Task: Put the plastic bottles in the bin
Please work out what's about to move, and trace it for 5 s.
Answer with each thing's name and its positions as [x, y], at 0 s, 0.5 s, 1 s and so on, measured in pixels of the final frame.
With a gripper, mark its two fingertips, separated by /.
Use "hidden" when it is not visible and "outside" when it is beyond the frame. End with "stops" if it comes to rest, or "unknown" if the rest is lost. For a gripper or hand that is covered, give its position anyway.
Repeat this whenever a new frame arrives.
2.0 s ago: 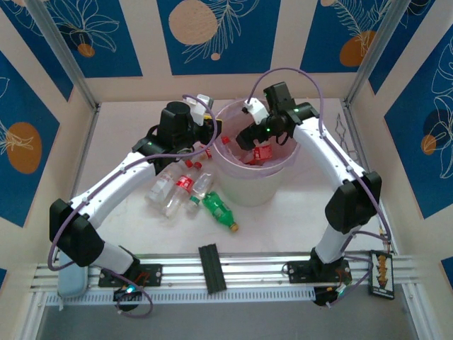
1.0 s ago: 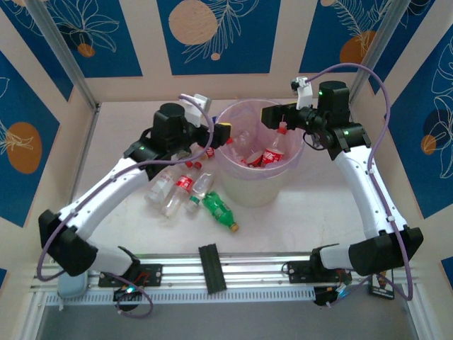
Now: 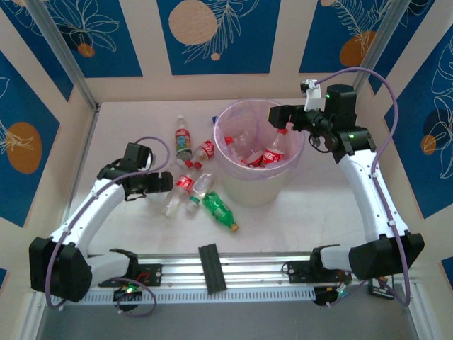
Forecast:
clear bottle with white cap and white label: [163, 184] [163, 183] [162, 182] [155, 183] [150, 169] [158, 127] [186, 120] [192, 120] [196, 120] [218, 127] [241, 133]
robot's left gripper: [142, 186]/[167, 183] [146, 189]/[170, 188] [145, 190]/[165, 187] [146, 196]/[164, 192] [142, 182]/[157, 179] [161, 141]/[174, 139] [191, 136]/[201, 139] [196, 135]/[206, 139] [191, 131]/[209, 138] [186, 132]/[203, 139] [214, 129]/[226, 134]
robot's right gripper: [271, 111]/[293, 110] [270, 113]/[292, 111] [272, 113]/[294, 112] [272, 113]/[294, 112] [272, 113]/[294, 112] [235, 103]/[254, 96] [196, 106]/[210, 101] [183, 115]/[191, 113] [184, 113]/[190, 110] [221, 67]/[230, 62] [259, 96]/[270, 93]

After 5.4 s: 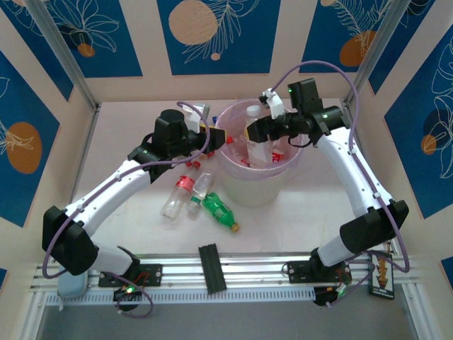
clear bottle with white cap and white label: [258, 138] [253, 145] [247, 152] stops
large cola bottle with red cap: [180, 191] [180, 191] [180, 191] [180, 191] [180, 191] [180, 191] [180, 191] [181, 191] [182, 191] [180, 175] [178, 159]
robot's left gripper: [216, 130]/[226, 133] [216, 130]/[225, 132] [215, 128]/[224, 131] [215, 128]/[224, 130] [213, 128]/[225, 131] [190, 127]/[211, 134] [158, 179]/[181, 179] [161, 202]/[179, 200] [166, 206]/[183, 204] [169, 209]/[184, 208] [172, 189]/[184, 188]
robot's right gripper: [248, 133]/[259, 128] [239, 154]/[250, 149] [236, 155]/[249, 151] [232, 148]/[251, 141] [249, 126]/[272, 118] [253, 126]/[275, 120] [261, 119]/[283, 115] [264, 113]/[286, 111] [264, 113]/[286, 112] [267, 112]/[289, 111] [269, 111]/[290, 112]

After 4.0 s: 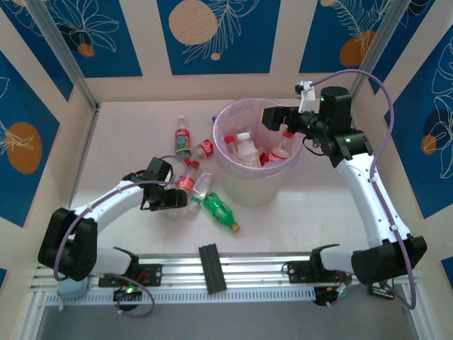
large cola bottle with red cap: [182, 191] [180, 175] [178, 159] [179, 147] [186, 139] [193, 131] [196, 126] [215, 106] [264, 91] [265, 125] [257, 135]
slim cola bottle with red cap: [206, 149] [203, 151] [200, 153] [198, 154] hidden hidden hidden [198, 155] stops
robot's left gripper: [166, 206]/[183, 204] [169, 209]/[184, 208] [172, 189]/[184, 189] [175, 157]/[184, 158] [186, 146]/[194, 148] [194, 150]/[201, 153] [193, 150]/[206, 155] [181, 145]/[200, 155] [199, 134]/[215, 139] [214, 128]/[226, 132] [215, 127]/[226, 130]
robot's right gripper: [264, 113]/[286, 112] [267, 112]/[289, 111] [269, 111]/[290, 111] [245, 111]/[264, 108] [200, 112]/[217, 105] [185, 119]/[201, 114] [185, 120]/[196, 116] [203, 91]/[214, 88] [266, 73]/[278, 70] [259, 113]/[271, 110] [246, 136]/[258, 131]

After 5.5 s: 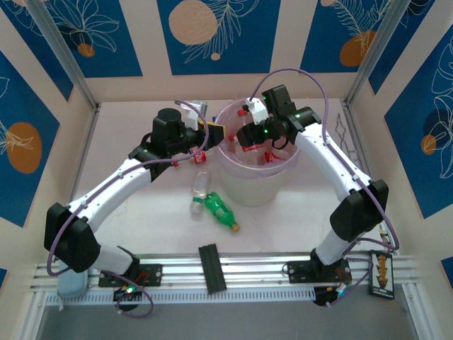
large cola bottle with red cap: [250, 142] [255, 140] [260, 141] stops
white-capped bottle with red and green label: hidden hidden hidden hidden hidden hidden [176, 136] [176, 136] [176, 136] [174, 136] [169, 121]
robot's left gripper: [216, 126]/[225, 129] [216, 126]/[225, 129] [216, 126]/[225, 128] [216, 125]/[225, 128] [216, 125]/[228, 128] [202, 118]/[221, 125] [159, 118]/[183, 118] [160, 128]/[183, 130] [161, 145]/[183, 148] [164, 148]/[178, 150] [159, 135]/[173, 137]
robot's right gripper: [241, 139]/[252, 133] [238, 129]/[257, 120] [244, 125]/[255, 120] [245, 131]/[255, 127] [251, 119]/[265, 114] [256, 114]/[272, 110] [257, 115]/[278, 110] [265, 120]/[287, 116] stops

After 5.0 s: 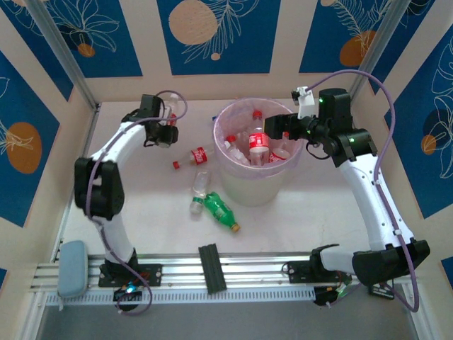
large cola bottle with red cap: [258, 141] [258, 141] [258, 141] [258, 141] [258, 141] [258, 141] [258, 141] [253, 141] [247, 140] stops
white-capped bottle with red and green label: [169, 121] [177, 109] [196, 112] [206, 114] [219, 109] [252, 104] [275, 117] [275, 132] [268, 142] [265, 148] [265, 148]
robot's left gripper: [159, 136]/[173, 137] [166, 127]/[179, 127] [197, 131]/[208, 134] [206, 134]/[216, 137] [201, 129]/[220, 138] [203, 122]/[220, 129] [211, 129]/[228, 135] [212, 128]/[228, 134] [213, 128]/[228, 134] [214, 128]/[229, 133] [217, 127]/[231, 132]
robot's right gripper: [266, 123]/[288, 119] [232, 112]/[252, 105] [198, 109]/[213, 103] [200, 103]/[209, 101] [210, 101]/[218, 99] [260, 78]/[270, 75] [274, 103]/[288, 100] [263, 128]/[276, 123] [254, 129]/[274, 122] [259, 123]/[270, 120] [259, 125]/[270, 122]

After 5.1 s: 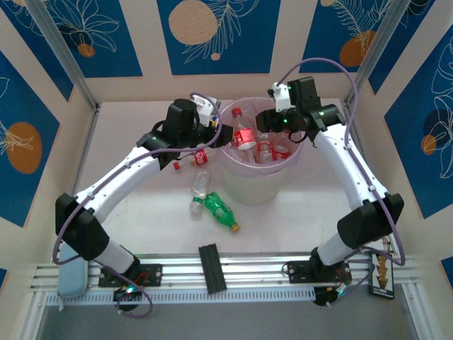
large cola bottle with red cap: [244, 139] [254, 137] stops
slim cola bottle with red cap: [199, 156] [199, 156] [199, 156] [199, 156] [199, 156] [200, 153] [199, 151] [197, 150] [183, 142] [192, 132] [207, 127]
robot's left gripper: [218, 126]/[232, 131] [230, 124]/[249, 132] [198, 103]/[220, 113] [174, 132]/[196, 137] [183, 150]/[203, 157] [188, 151]/[207, 157] [191, 154]/[206, 159] [192, 155]/[204, 159] [175, 149]/[188, 151] [169, 132]/[182, 133] [205, 138]/[217, 142]
robot's right gripper: [260, 122]/[273, 119] [268, 106]/[284, 105] [268, 106]/[285, 106] [273, 112]/[289, 112] [276, 112]/[292, 113] [276, 112]/[293, 113] [278, 113]/[294, 114] [279, 113]/[295, 114] [277, 115]/[293, 116] [256, 110]/[270, 108] [220, 102]/[236, 100]

